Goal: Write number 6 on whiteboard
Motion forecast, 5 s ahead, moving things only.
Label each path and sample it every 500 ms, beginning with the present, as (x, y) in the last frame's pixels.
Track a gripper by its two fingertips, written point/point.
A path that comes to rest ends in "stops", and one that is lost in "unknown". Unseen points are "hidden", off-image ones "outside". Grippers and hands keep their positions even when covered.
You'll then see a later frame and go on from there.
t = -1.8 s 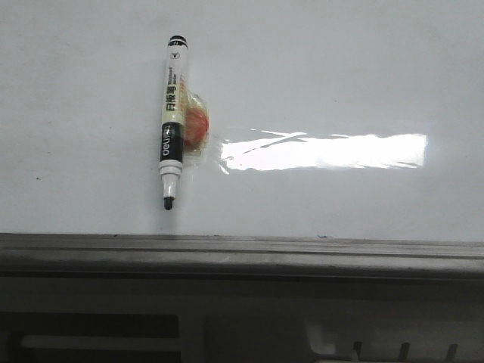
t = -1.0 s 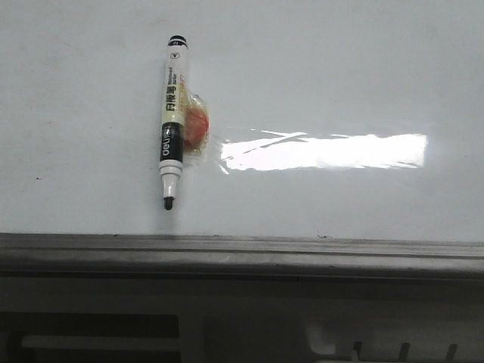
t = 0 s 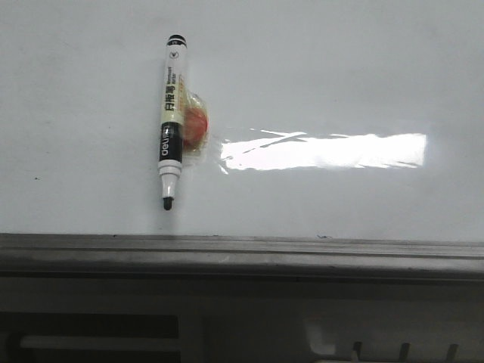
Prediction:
black and white marker with taped red magnet: (178, 121) (178, 121) (178, 121) (177, 122) (186, 103) (157, 119) (147, 109) (155, 91) (159, 97) (263, 63) (392, 18)
left gripper: outside outside (171, 132)/(112, 160) (180, 170)/(143, 183) (163, 190)/(145, 181) (101, 219)/(100, 185) (82, 209)/(85, 164) (92, 191)/(95, 149) (86, 194)/(92, 154) outside outside
right gripper: outside outside outside outside outside (433, 54)/(461, 102) (259, 87)/(289, 104) (105, 123)/(143, 114) (122, 140)/(147, 126) outside outside

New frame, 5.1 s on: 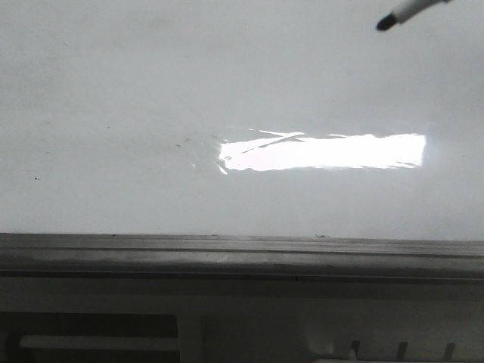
black and white marker with taped red magnet: (417, 9) hidden hidden (416, 9) (406, 20) (396, 32) (387, 40) (385, 96) (393, 137) (409, 105) (374, 101)
right gripper: outside outside outside outside outside (385, 39)/(395, 42) (379, 43)/(389, 46) (376, 104)/(385, 102) (385, 147)/(393, 142) (407, 111)/(414, 110) (368, 109)/(377, 106)

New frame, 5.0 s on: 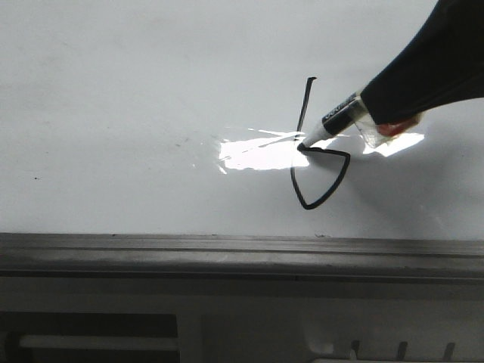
black and white marker with taped red magnet: (374, 101) (374, 6) (339, 47) (305, 89) (264, 110) (215, 101) (166, 92) (176, 79) (177, 84) (200, 108) (200, 108)
left gripper: outside outside outside outside (250, 213)/(226, 173) (219, 184)/(195, 162) (188, 154)/(165, 151) (203, 135)/(180, 139) (206, 137)/(183, 144) (231, 160)/(208, 167) (231, 160)/(208, 167)
right gripper: (368, 109)/(377, 106) outside outside outside (259, 132)/(284, 125) outside outside outside outside outside outside

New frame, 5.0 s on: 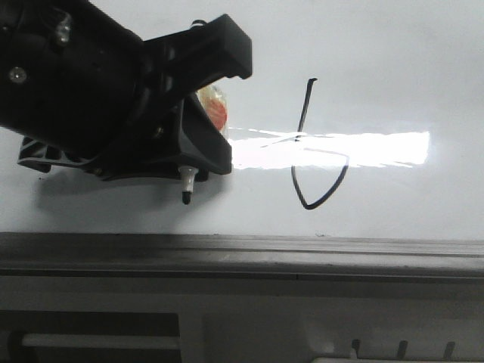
black and white marker with taped red magnet: (200, 108) (191, 108) stops
left gripper: (231, 160)/(208, 167) (275, 136)/(199, 165) (166, 2)/(76, 45) outside outside outside outside outside outside outside outside

